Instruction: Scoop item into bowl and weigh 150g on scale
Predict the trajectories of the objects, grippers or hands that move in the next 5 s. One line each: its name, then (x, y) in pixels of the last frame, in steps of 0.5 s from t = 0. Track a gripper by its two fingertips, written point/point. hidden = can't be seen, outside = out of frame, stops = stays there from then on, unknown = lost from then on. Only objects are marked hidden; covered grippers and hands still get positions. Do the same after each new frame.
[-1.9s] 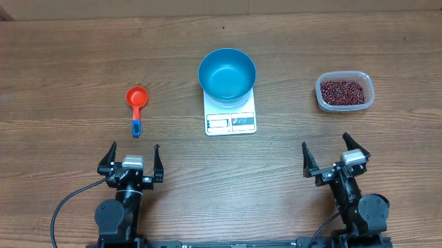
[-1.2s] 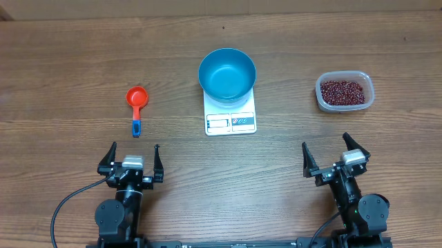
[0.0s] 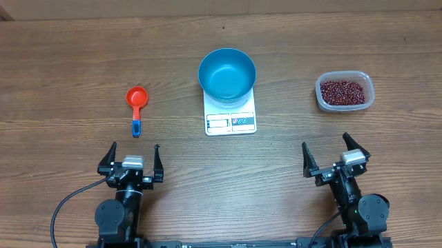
robot's left gripper: (117, 144)/(155, 147) (117, 143)/(155, 146) (115, 143)/(154, 146) (101, 123)/(145, 126) (105, 66)/(146, 74) (126, 66)/(152, 70) (120, 76)/(138, 82) (122, 84)/(137, 89) (122, 87)/(136, 94) (124, 86)/(137, 91) (127, 89)/(138, 93)

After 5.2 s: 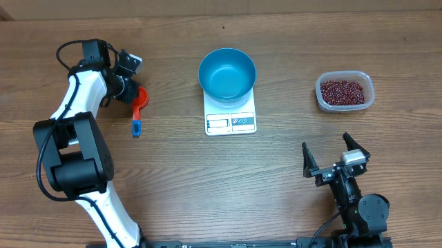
red scoop with blue handle: (137, 107) (137, 97) (140, 57) (188, 34) (221, 41) (229, 42) (237, 42) (240, 39) (252, 44) (262, 50) (266, 53)
robot's left gripper: (127, 89)/(138, 93) (134, 91)/(134, 91) (126, 66)/(126, 66) (177, 36)/(178, 35) (208, 39)/(208, 39) (208, 36)/(208, 36) (220, 41)/(220, 41) (222, 41)/(222, 41) (241, 50)/(241, 50) (244, 54)/(244, 54) (241, 57)/(247, 51)
robot's right gripper: (305, 144)/(343, 134) (305, 144)/(343, 134) (305, 144)/(343, 134) (305, 144)/(343, 134) (294, 151)/(327, 137) (300, 118)/(334, 107) (271, 71)/(288, 65) (272, 63)/(288, 60) (269, 57)/(277, 56) (268, 54)/(272, 53) (269, 55)/(270, 55)

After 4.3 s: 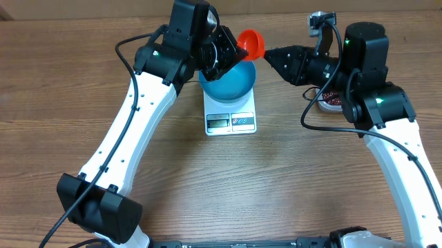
red scoop with blue handle: (261, 48) (264, 52) (268, 56) (276, 58) (287, 61) (298, 64) (305, 66) stops
robot's left gripper: (244, 53)/(244, 53) (244, 54)/(244, 54) (228, 57)/(243, 43) (187, 48)/(204, 47) (226, 85)/(226, 85) (244, 122)/(244, 122) (243, 119)/(243, 119) (239, 115)/(240, 115) (237, 120)/(237, 120) stops
robot's right gripper: (267, 55)/(272, 55) (269, 54)/(270, 54) (270, 57)/(270, 57) (284, 60)/(284, 60) (308, 62)/(308, 62) (308, 67)/(308, 67) (308, 69)/(308, 69) stops

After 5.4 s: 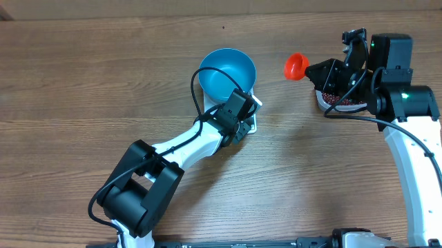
robot's left gripper: (235, 119)/(235, 119) (234, 119)/(234, 119) (235, 118)/(235, 118) (235, 119)/(235, 119) (236, 119)/(236, 119) (236, 116)/(236, 117) (242, 108)/(242, 108) (225, 75)/(225, 75) (200, 91)/(200, 91) (185, 95)/(185, 95) (175, 85)/(201, 112)

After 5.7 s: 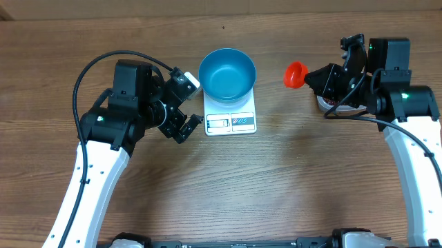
red scoop with blue handle: (305, 77) (305, 78) (305, 89) (332, 87) (392, 59) (386, 64) (380, 66) (376, 70) (368, 80) (357, 89) (359, 90)
robot's right gripper: (308, 79)/(308, 79) (308, 80)/(308, 80) (307, 82)/(307, 82) (336, 88)/(336, 88) (397, 59)/(397, 59) (382, 66)/(382, 66) (381, 67)/(381, 67) (372, 75)/(372, 75) (368, 81)/(368, 81) (346, 92)/(346, 92) (347, 96)/(347, 96)

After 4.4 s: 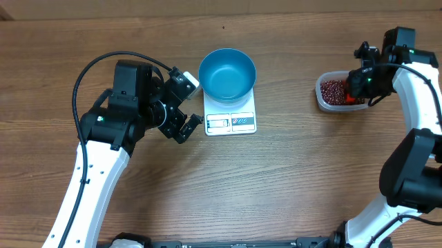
red scoop with blue handle: (356, 89) (359, 90) (359, 85) (337, 76) (289, 73) (248, 69) (241, 60) (241, 58) (277, 49) (343, 56) (364, 84)
robot's right gripper: (349, 91)/(349, 91) (342, 97)/(342, 97) (364, 92)/(364, 92) (347, 78)/(347, 78) (282, 76)/(282, 76) (254, 70)/(254, 70) (244, 69)/(244, 69) (244, 68)/(244, 68) (258, 61)/(258, 61) (364, 59)/(364, 59) (365, 89)/(365, 89)

